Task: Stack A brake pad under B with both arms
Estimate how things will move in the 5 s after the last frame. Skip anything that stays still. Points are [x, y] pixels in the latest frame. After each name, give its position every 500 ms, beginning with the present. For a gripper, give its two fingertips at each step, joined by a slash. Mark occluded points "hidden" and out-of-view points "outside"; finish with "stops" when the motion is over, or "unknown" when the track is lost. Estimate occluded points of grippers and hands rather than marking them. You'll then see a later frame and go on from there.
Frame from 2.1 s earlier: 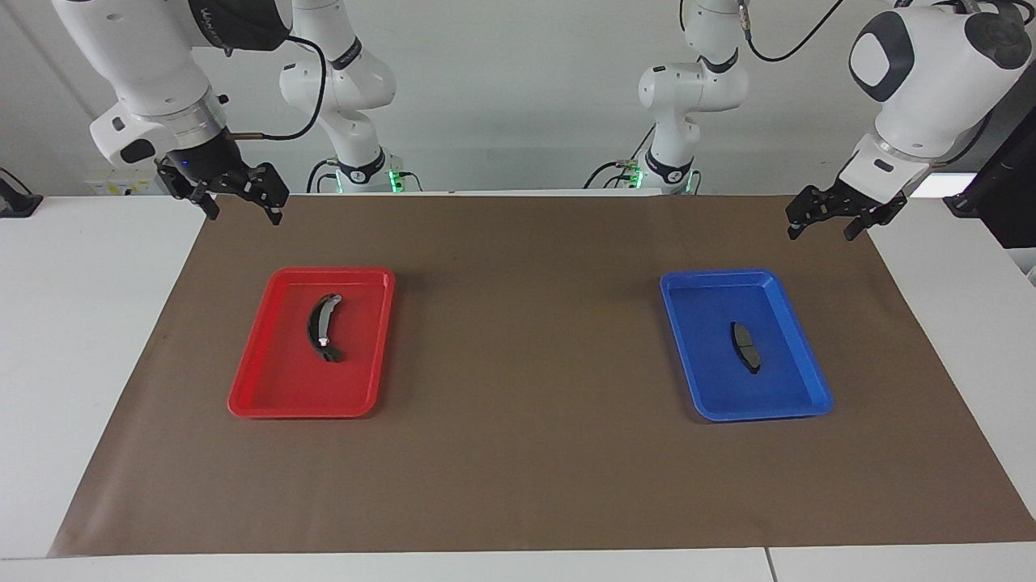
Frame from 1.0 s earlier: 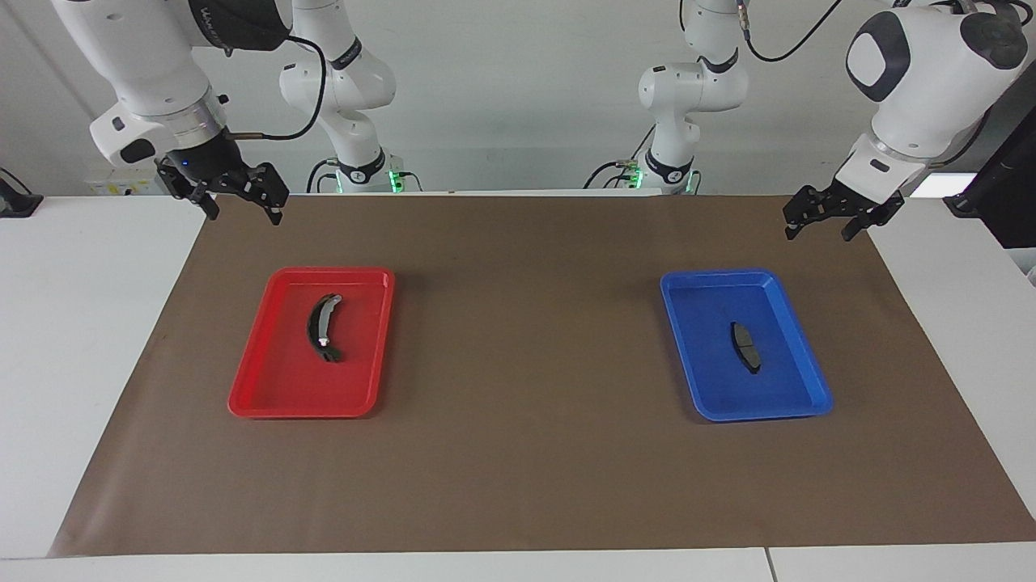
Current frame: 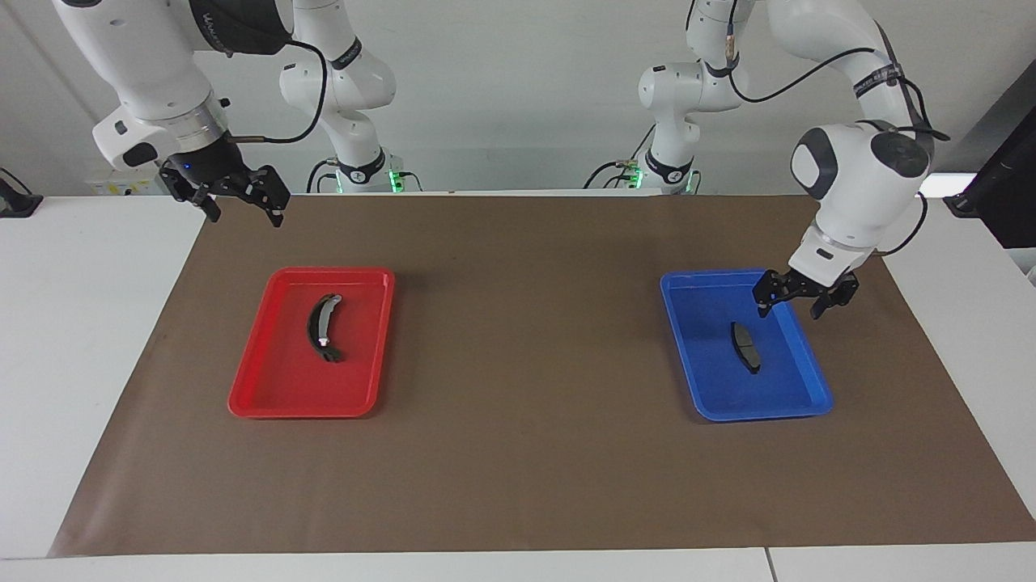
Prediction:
curved black and silver brake shoe: [324, 327] [324, 327] [324, 327] [324, 327] [324, 327] [322, 322] [312, 309] [333, 300] [388, 300] [450, 303] [514, 318]
small dark brake pad: [745, 346] [745, 346] [745, 346] [747, 345] [730, 340] [657, 332] [572, 330] [540, 332] stops
robot's left gripper: [767, 314]/[816, 314] [750, 338]/[795, 339] [736, 344]/[776, 342] [736, 346]/[764, 345] [735, 335]/[754, 334] [642, 326]/[661, 326] [548, 328]/[566, 327] [520, 329]/[550, 328] [531, 329]/[574, 326] [651, 304]/[698, 303] [753, 266]/[802, 264]
robot's right gripper: [217, 218]/[275, 223] [252, 264]/[304, 265] [290, 316]/[336, 311] [295, 323]/[339, 317] [300, 327]/[342, 323] [311, 330]/[331, 328] [300, 313]/[321, 312] [317, 293]/[339, 292] [374, 296]/[396, 295] [423, 298]/[445, 297] [504, 322]/[525, 322]

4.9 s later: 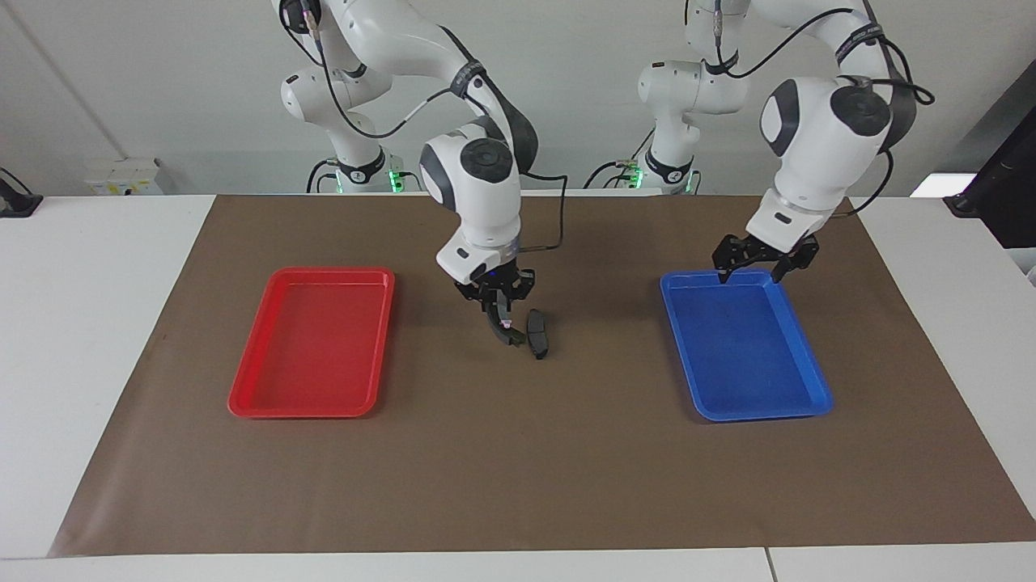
curved black and silver brake shoe: [505, 312] [532, 330] stops
robot's left gripper: [728, 279]/[777, 277] [799, 238]/[851, 238] [810, 227]/[863, 228] stops
robot's right gripper: [489, 311]/[510, 311] [512, 329]/[532, 329] [515, 328]/[534, 328] [517, 329]/[536, 329] [506, 325]/[545, 325] [425, 321]/[473, 325] [303, 285]/[354, 289] [230, 242]/[282, 248] [204, 213]/[262, 220] [210, 218]/[268, 225] [218, 207]/[275, 212]

